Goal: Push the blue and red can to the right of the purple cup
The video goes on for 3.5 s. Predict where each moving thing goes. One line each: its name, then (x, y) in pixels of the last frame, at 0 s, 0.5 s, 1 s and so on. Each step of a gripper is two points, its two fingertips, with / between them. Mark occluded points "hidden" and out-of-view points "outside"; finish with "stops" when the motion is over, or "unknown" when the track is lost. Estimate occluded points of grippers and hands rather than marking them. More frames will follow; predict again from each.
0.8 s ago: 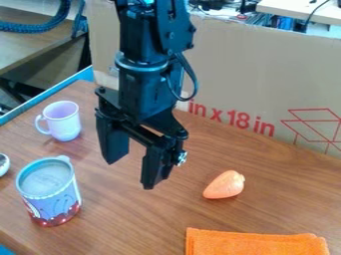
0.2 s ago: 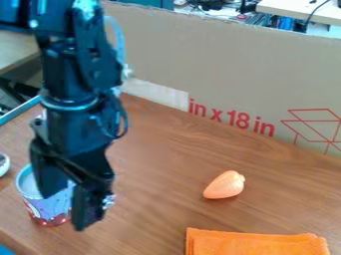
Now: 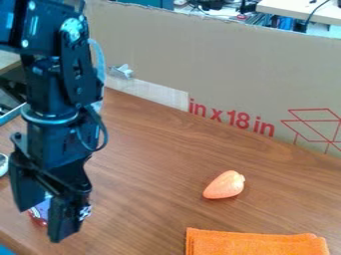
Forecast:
blue and red can: (49, 191) (49, 191) (58, 187) (82, 177) (96, 159) (112, 141) (135, 136) (135, 136)
black robot gripper: (22, 211)/(55, 242) (8, 210)/(21, 240) (11, 209)/(16, 236) (37, 207)/(56, 228) (56, 184)/(78, 201) (76, 159)/(97, 172) (101, 149)/(121, 163) (53, 161)/(79, 179)

